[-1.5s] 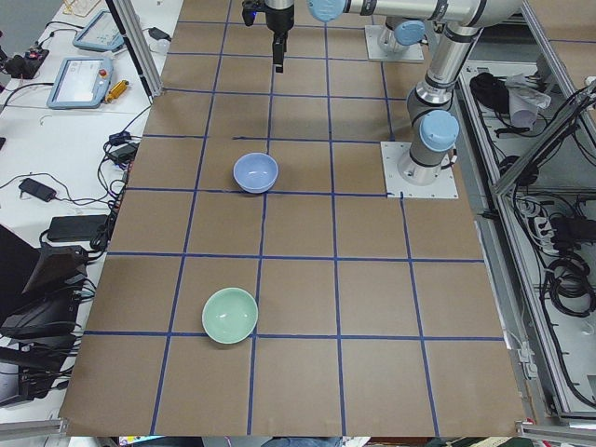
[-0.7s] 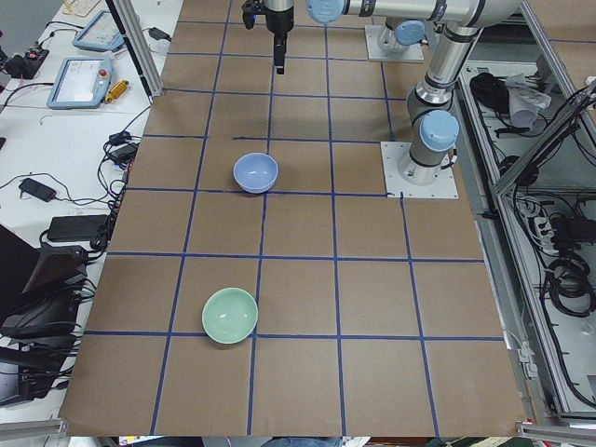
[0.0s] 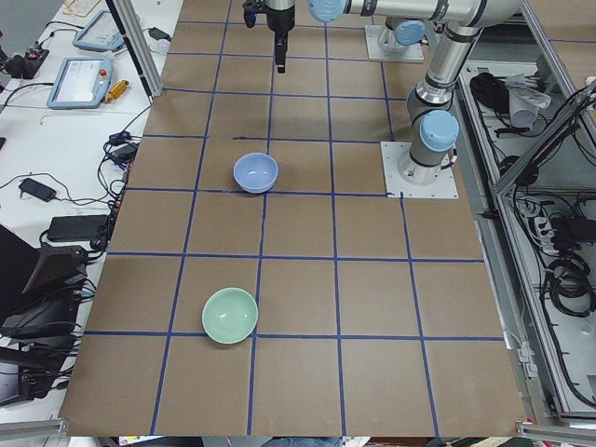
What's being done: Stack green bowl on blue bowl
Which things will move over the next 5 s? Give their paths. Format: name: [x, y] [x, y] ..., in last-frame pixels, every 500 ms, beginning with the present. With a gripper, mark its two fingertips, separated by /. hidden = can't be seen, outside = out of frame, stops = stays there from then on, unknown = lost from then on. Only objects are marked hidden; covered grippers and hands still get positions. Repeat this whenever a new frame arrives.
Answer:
robot's left gripper: [281, 74]/[283, 55] [275, 86]/[282, 67] [270, 131]/[281, 109] [260, 188]/[279, 166] [252, 251]/[275, 231] [242, 291]/[270, 275] [235, 309]/[266, 300] [239, 316]/[269, 311] [246, 318]/[275, 314] [250, 316]/[274, 314] [256, 316]/[267, 315]

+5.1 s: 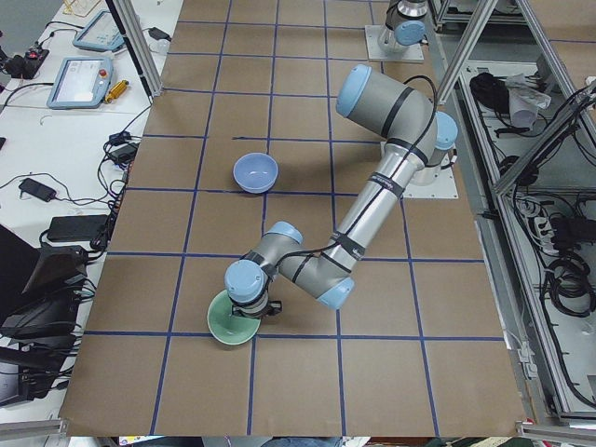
green bowl: [234, 318] [234, 318] [233, 315] [229, 309] [227, 298] [234, 248] [240, 197] [246, 173] [252, 166] stops
robot's left gripper: [259, 316]/[263, 316] [260, 316]/[262, 316] [260, 316]/[262, 316] [260, 315]/[262, 314] [254, 302]/[256, 302] [258, 251]/[260, 251] [266, 188]/[268, 188] [279, 161]/[280, 162] [278, 164]/[279, 164] [276, 166]/[278, 166] [265, 165]/[283, 165]

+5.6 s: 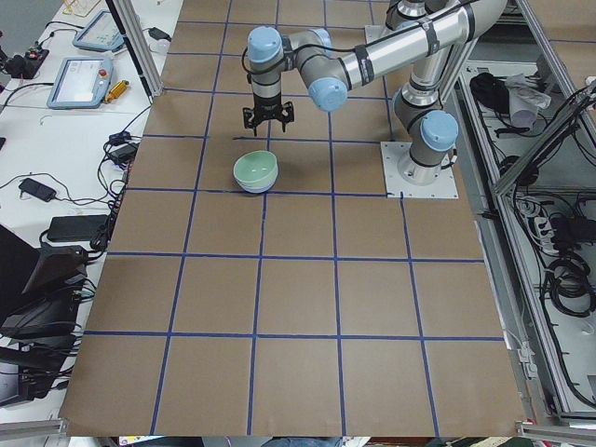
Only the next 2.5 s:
robot's left gripper: [257, 130]/[283, 126] [259, 102]/[283, 91] [266, 91]/[285, 75] [276, 86]/[286, 68] [283, 78]/[290, 60] [287, 76]/[292, 58]

